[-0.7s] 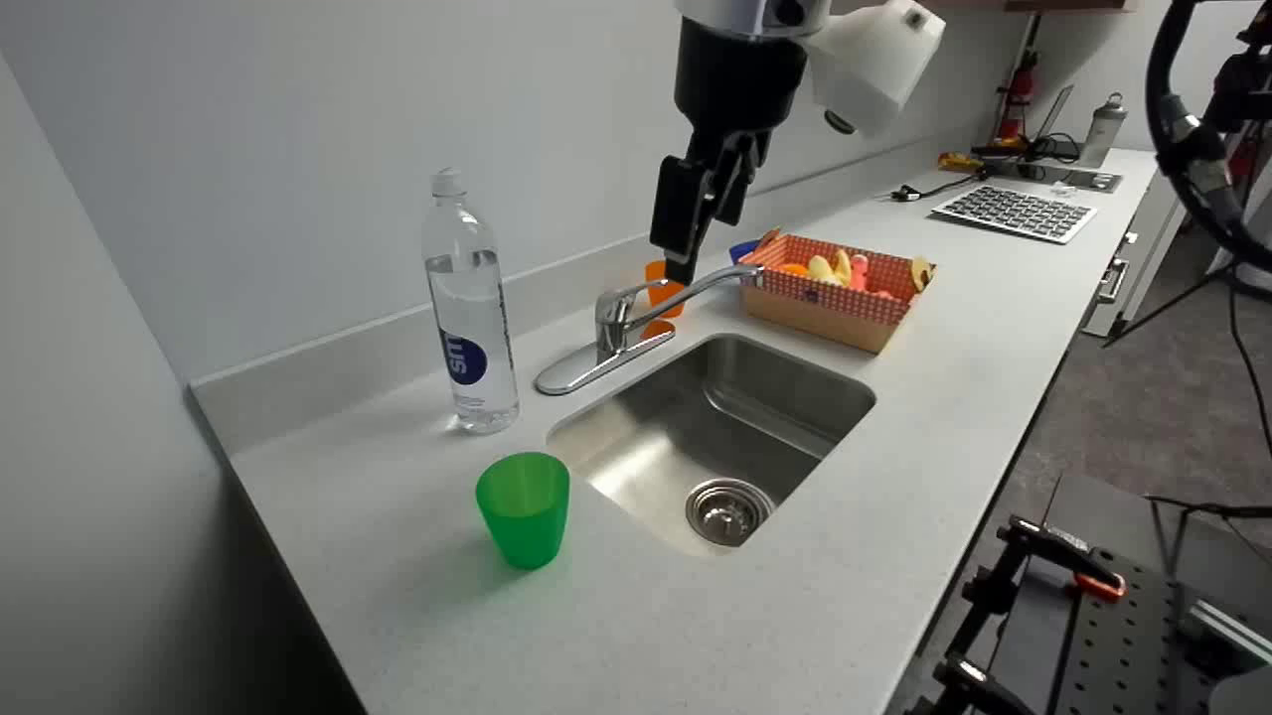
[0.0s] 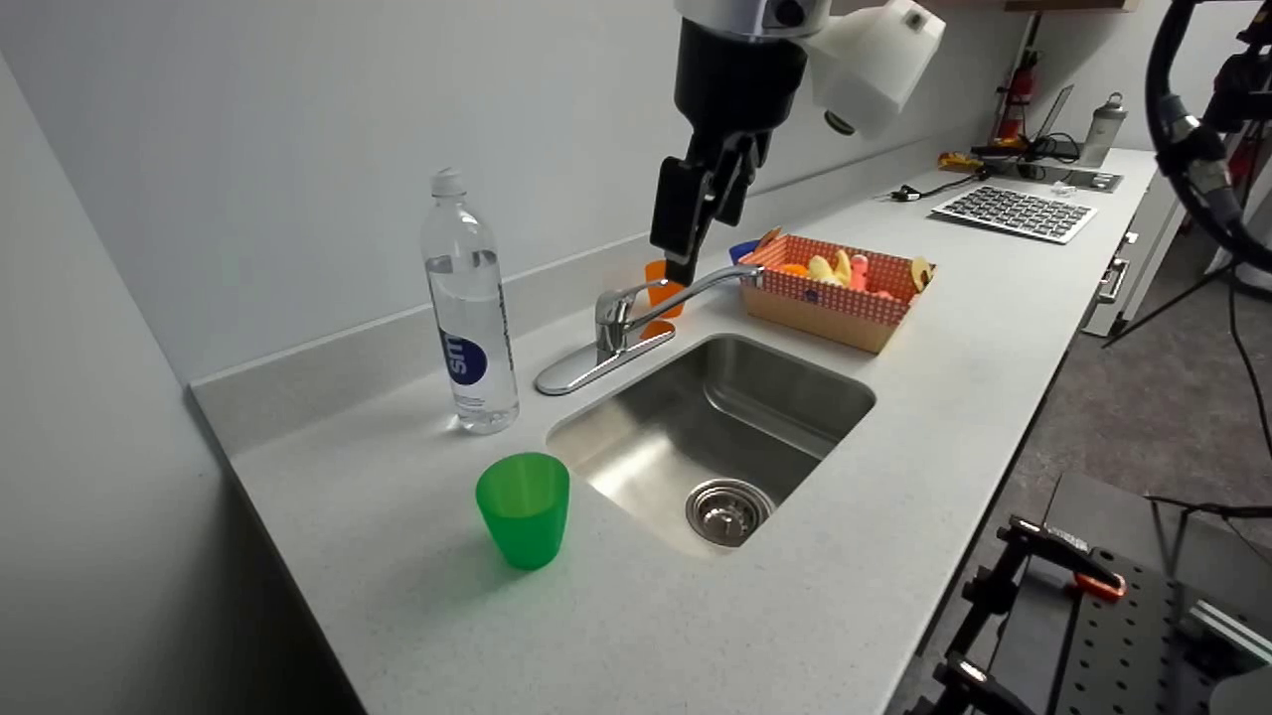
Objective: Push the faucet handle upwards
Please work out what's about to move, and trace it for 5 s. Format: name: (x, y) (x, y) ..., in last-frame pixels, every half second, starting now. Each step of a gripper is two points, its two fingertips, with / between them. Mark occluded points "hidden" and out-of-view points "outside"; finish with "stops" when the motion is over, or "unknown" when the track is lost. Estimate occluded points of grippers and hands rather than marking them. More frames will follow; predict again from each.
gripper: (723, 220)/(680, 276) (723, 220)/(680, 276) (724, 221)/(681, 276) (730, 230)/(686, 284) (743, 261)/(696, 309) (736, 259)/(687, 301) (718, 264)/(668, 303) (728, 285)/(679, 327) (736, 290)/(685, 327) (704, 281)/(652, 314) (663, 276)/(611, 309)

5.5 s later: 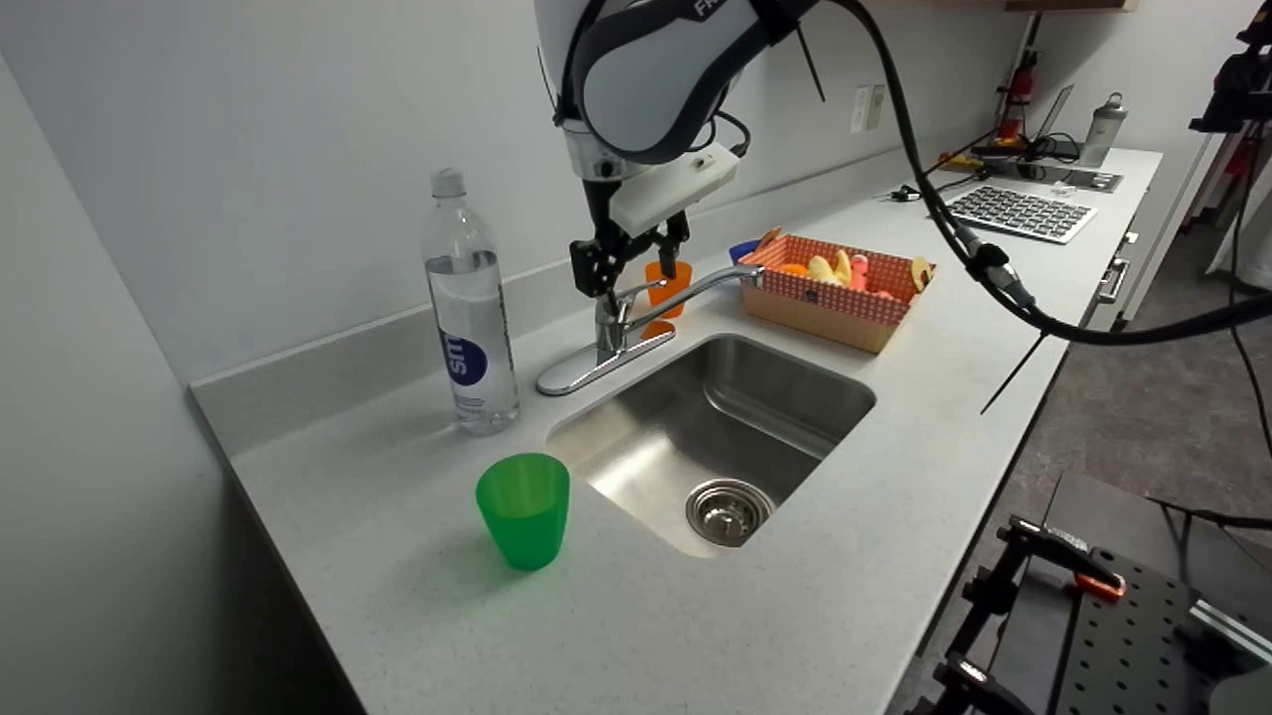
gripper: (667, 275)/(614, 310) (663, 280)/(605, 310) (659, 279)/(599, 307) (658, 279)/(598, 307) (658, 279)/(598, 307) (673, 277)/(614, 304) (672, 294)/(623, 312) (644, 288)/(617, 297) (642, 281)/(616, 289) (643, 262)/(607, 273) (649, 209)/(588, 223)

